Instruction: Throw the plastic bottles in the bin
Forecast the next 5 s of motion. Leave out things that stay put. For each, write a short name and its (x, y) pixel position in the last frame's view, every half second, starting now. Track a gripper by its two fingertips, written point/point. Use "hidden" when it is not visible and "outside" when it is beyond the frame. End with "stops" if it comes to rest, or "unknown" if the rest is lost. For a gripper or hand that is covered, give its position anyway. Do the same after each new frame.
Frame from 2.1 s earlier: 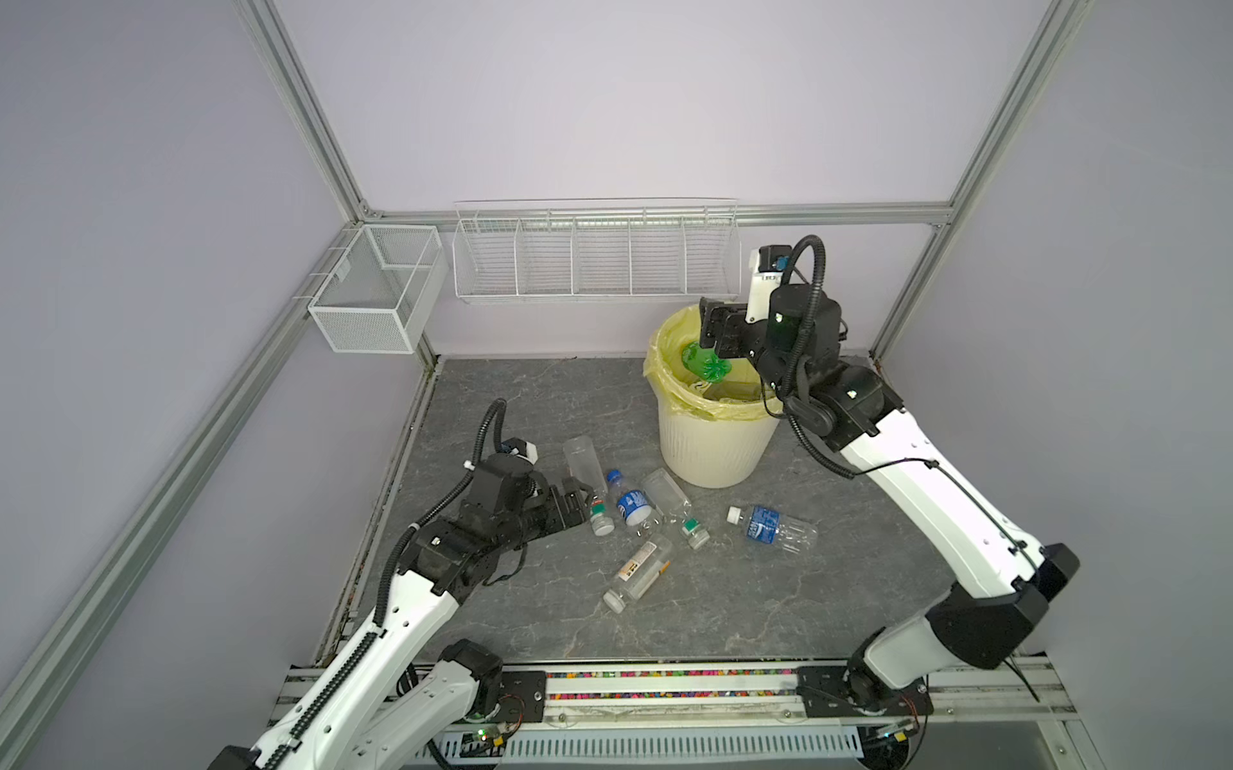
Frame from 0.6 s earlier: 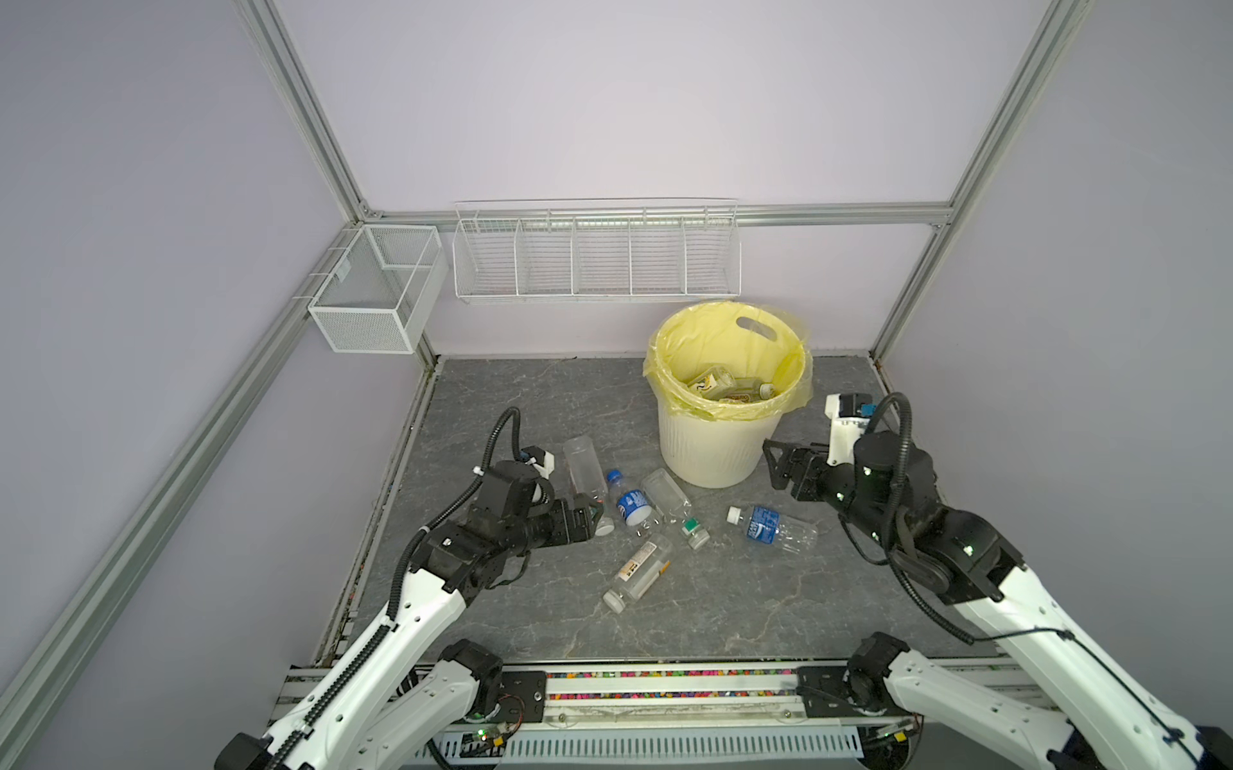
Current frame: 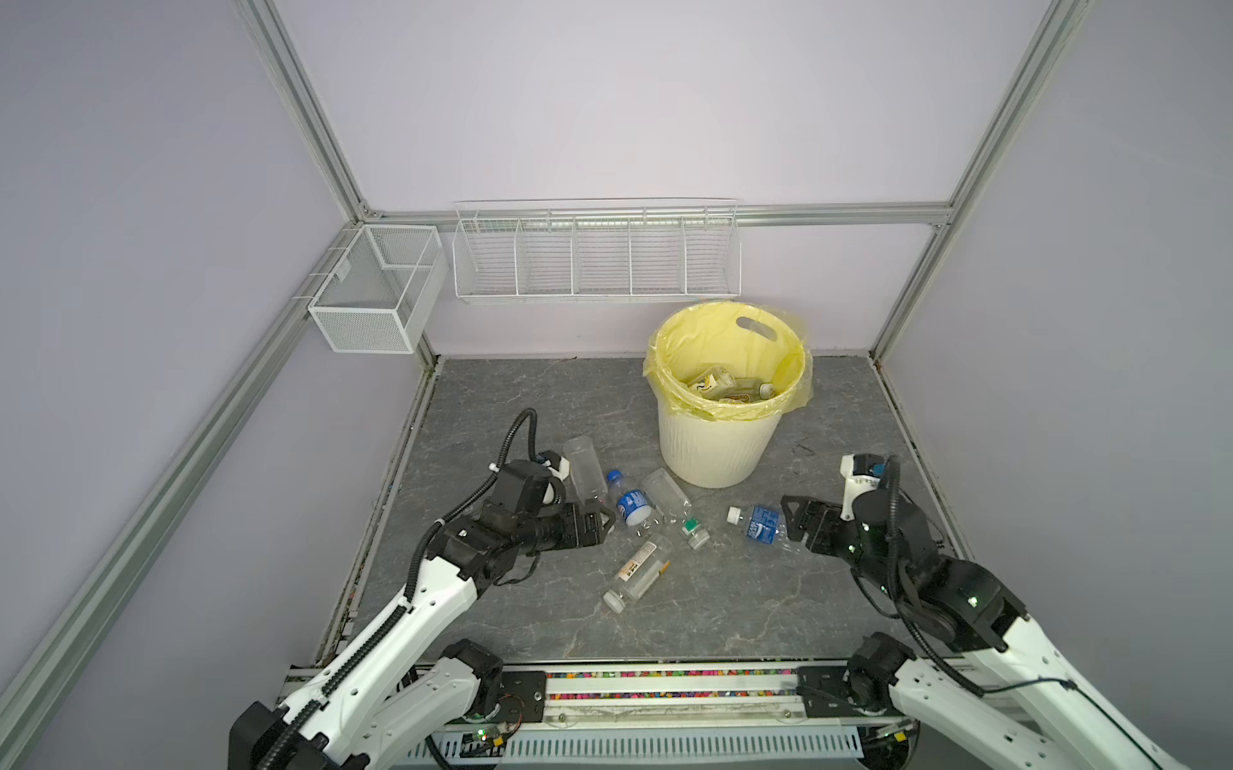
clear bottle with orange-white label: (640, 572) (640, 572) (640, 572) (640, 572) (641, 574) (643, 577) (652, 571) (660, 556) (662, 526) (659, 493) (657, 462)
left gripper: (607, 506)/(607, 539) (618, 526)/(617, 557) (633, 542)/(629, 572) (648, 552)/(641, 585) (647, 558)/(647, 588) (641, 563)/(652, 589) (647, 559)/(660, 585) (654, 546)/(667, 571) (652, 522)/(670, 540) (645, 496)/(669, 507) (638, 470)/(665, 479)
right gripper: (782, 499)/(790, 537) (798, 521)/(804, 560) (803, 530)/(809, 569) (803, 531)/(809, 570) (804, 533)/(810, 571) stops

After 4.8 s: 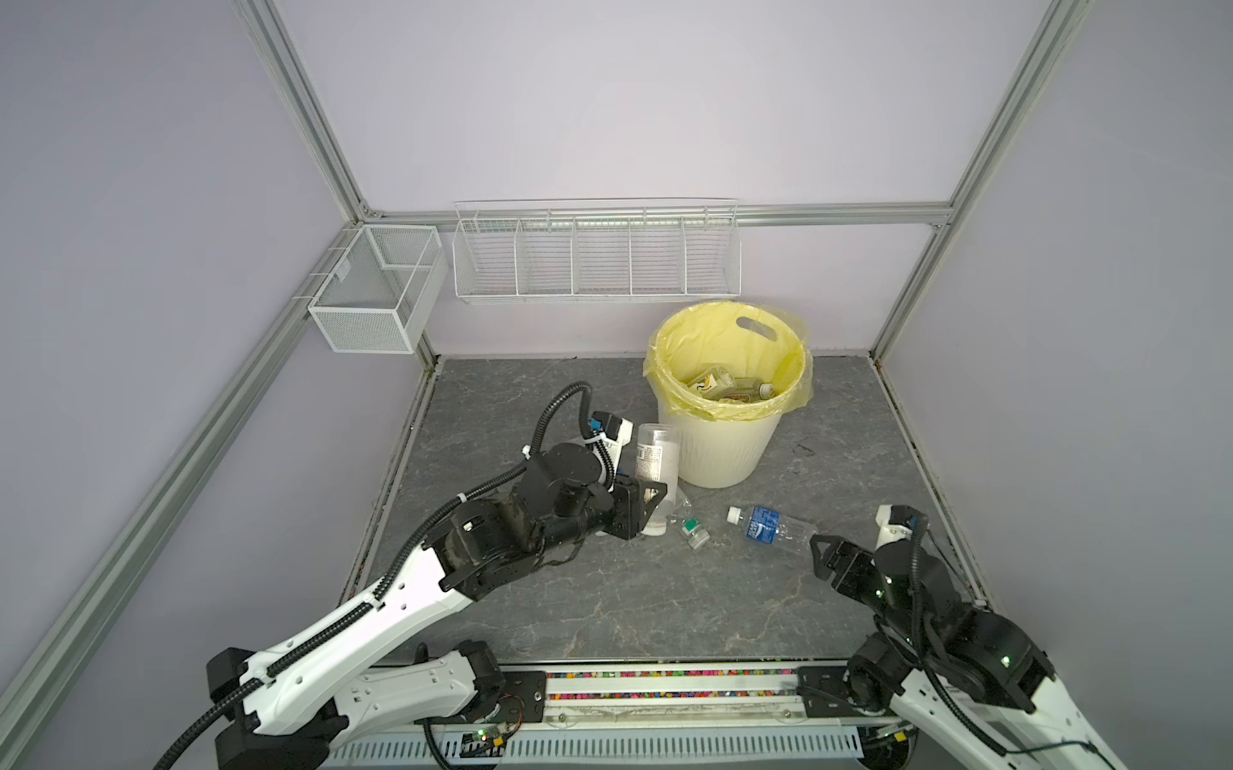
clear bottle with orange-white label: (657, 475) (708, 487) (727, 536) (703, 589) (710, 590) (714, 593) (714, 593) (713, 593) (720, 585) (712, 556) (677, 527)
blue-label bottle with white cap: (774, 527) (776, 529) (787, 521) (805, 506) (801, 515) (796, 526) (791, 538) (787, 550) stops
clear bottle with green neck band: (674, 506) (665, 511) (657, 524) (655, 541) (655, 541) (655, 541) (655, 541) (655, 541) (655, 541) hidden hidden
left gripper: (642, 483)/(667, 491) (631, 460)/(657, 470) (628, 482)/(641, 501) (630, 527)/(624, 564) (656, 554)/(649, 592) (678, 574)/(675, 610) (692, 580)/(701, 608) (706, 586)/(727, 607) (712, 581)/(736, 599) (699, 565)/(723, 579) (663, 544)/(689, 554)
right gripper: (811, 537)/(815, 576) (811, 539)/(815, 576) (802, 539)/(806, 573) (786, 539)/(790, 570) (779, 540)/(783, 571) (784, 544)/(788, 575) (798, 551)/(802, 584) (812, 559)/(816, 593) stops

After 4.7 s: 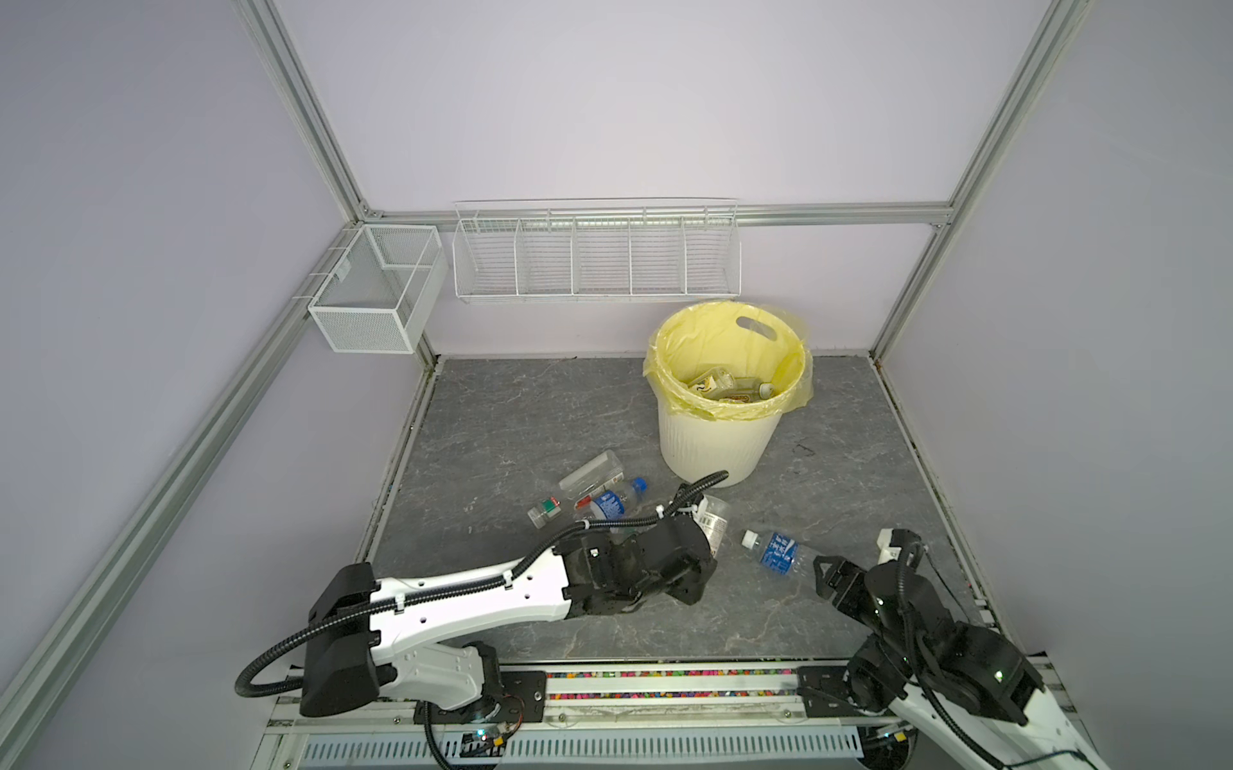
clear bottle with orange-white label: (703, 541) (660, 518) (621, 492) (607, 464) (638, 417) (696, 352) (693, 365) stops
left gripper: (688, 556)/(713, 568) (646, 536)/(673, 545) (609, 513)/(637, 519) (593, 489)/(628, 489) (628, 437)/(660, 438) (706, 346)/(723, 364) (702, 346)/(702, 390) (656, 405)/(654, 447) (628, 445)/(626, 486) (616, 459)/(614, 500) (608, 464)/(606, 504)
right gripper: (817, 558)/(819, 593) (808, 554)/(805, 587) (799, 551)/(794, 581) (799, 551)/(794, 581) (798, 547)/(793, 579) (801, 544)/(800, 578) (812, 549)/(813, 582) (813, 547)/(810, 580) (797, 541)/(793, 576) (782, 540)/(779, 577) (773, 542)/(772, 580)

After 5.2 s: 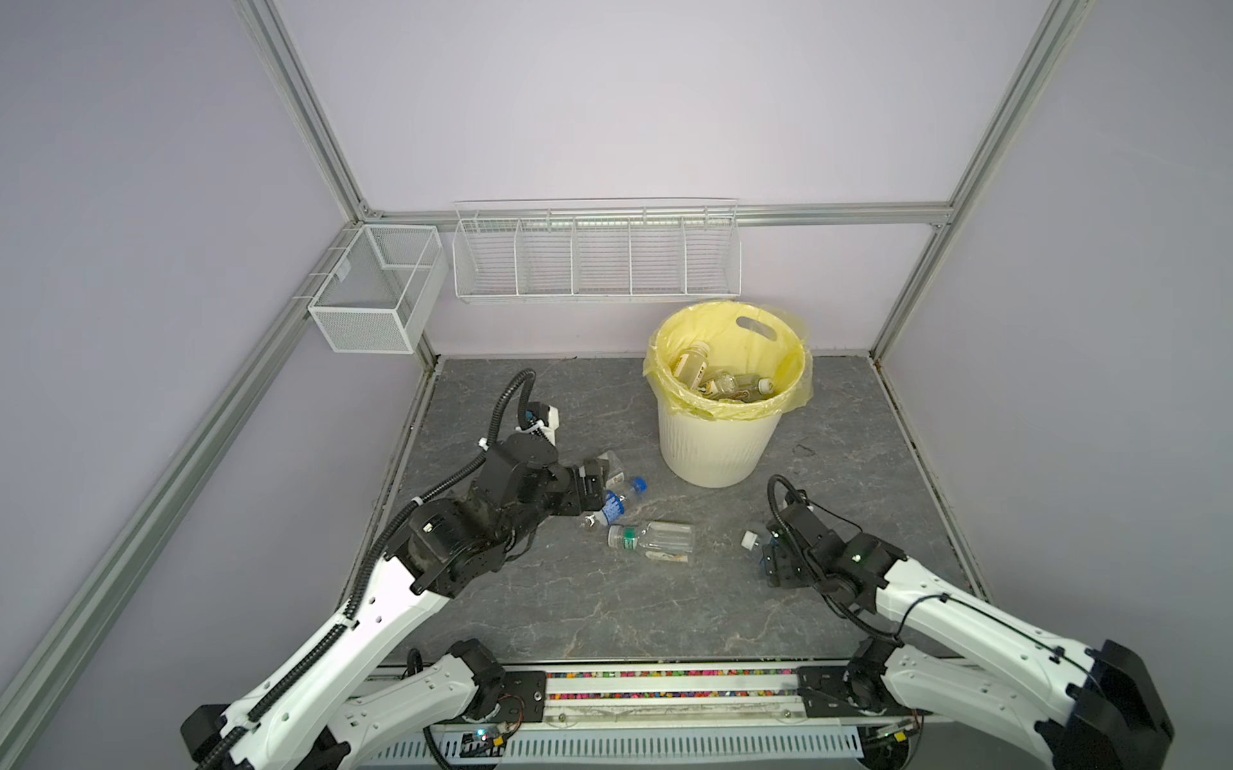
blue-label bottle with white cap: (784, 554) hidden hidden hidden hidden (784, 549) (788, 529) (807, 498) (823, 480) (836, 472) (850, 464)
right gripper: (769, 543)/(769, 581) (764, 542)/(763, 581) (759, 541)/(757, 581) (765, 545)/(763, 583) (773, 549)/(771, 583) (773, 556)/(790, 577) (774, 547)/(799, 560) (794, 519)/(823, 531) (809, 504)/(841, 516) (822, 496)/(855, 509) (834, 489)/(869, 502)

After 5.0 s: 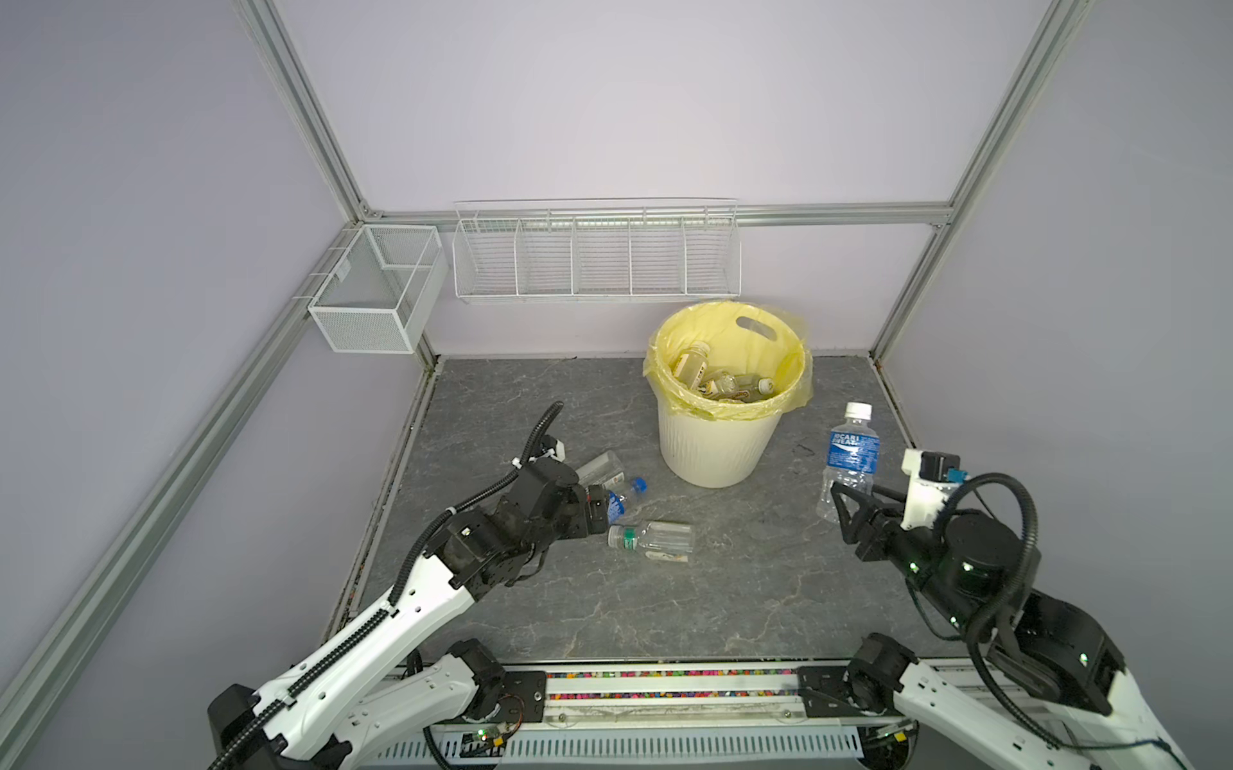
blue-label bottle with white cap: (850, 464) (759, 339) (756, 351) stops
left gripper: (607, 489)/(607, 529) (607, 489)/(607, 529) (608, 489)/(608, 529) (610, 490)/(611, 530) (616, 495)/(620, 533) (623, 500)/(630, 536) (632, 500)/(643, 533) (642, 498)/(655, 528) (657, 494)/(668, 523) (674, 495)/(681, 524) (684, 506)/(688, 535)
right gripper: (834, 489)/(869, 502) (738, 341)/(769, 352) (771, 409)/(790, 440) (800, 470)/(809, 515) (809, 498)/(819, 542) (819, 526)/(828, 568) (826, 535)/(835, 578) (834, 540)/(842, 584) (840, 545)/(848, 589) stops

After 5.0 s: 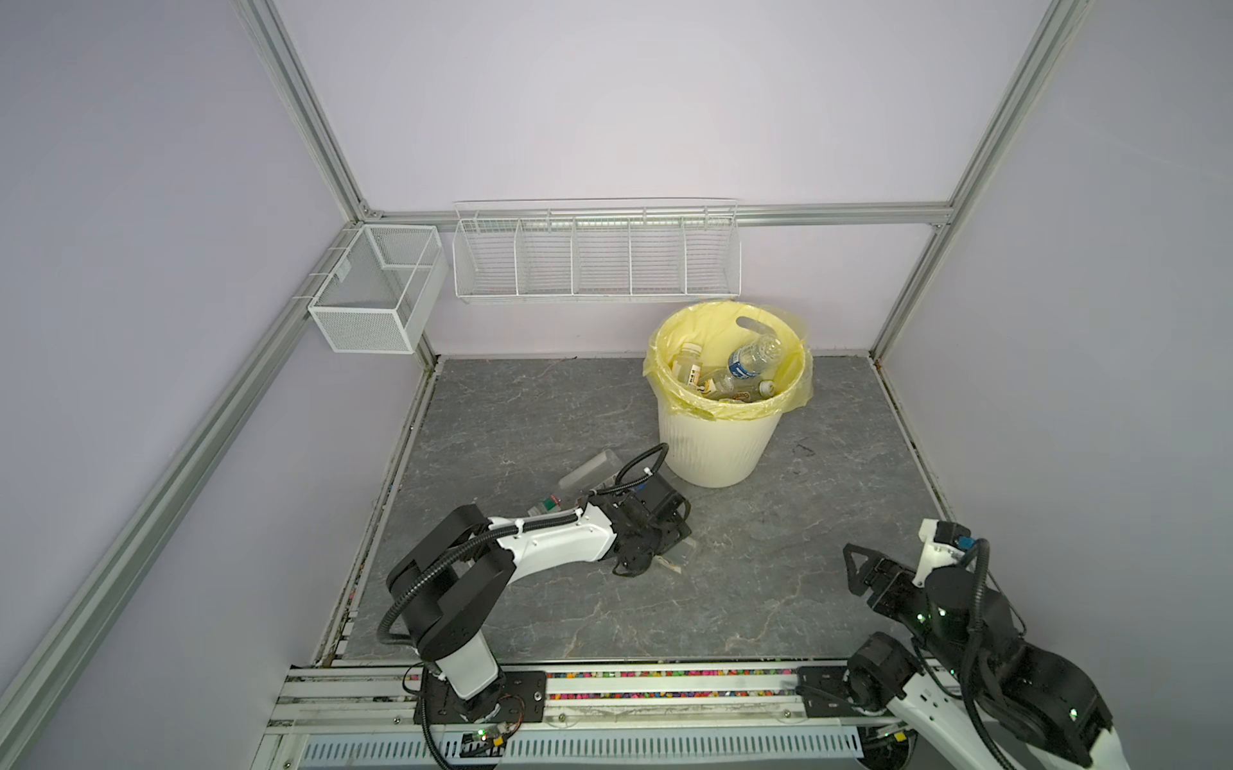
clear bottle with green neck band: (655, 545) (660, 550) (676, 558) (672, 552) (642, 536) (605, 514) (599, 485) (595, 429) (601, 412) (648, 394) (735, 374)
left gripper: (684, 506)/(688, 535) (676, 522)/(682, 551) (678, 545)/(699, 561) (667, 545)/(693, 553) (635, 527)/(663, 534) (597, 502)/(624, 508) (588, 474)/(620, 483) (582, 420)/(615, 427) (585, 405)/(619, 411) (628, 360)/(662, 369) (680, 294)/(715, 309)
right gripper: (846, 547)/(852, 591) (846, 547)/(852, 591) (847, 547)/(852, 591) (838, 548)/(842, 588) (809, 547)/(814, 583) (778, 541)/(784, 576) (742, 537)/(746, 570) (734, 531)/(738, 564) (736, 529)/(741, 562) (739, 529)/(745, 563) (747, 530)/(754, 566)

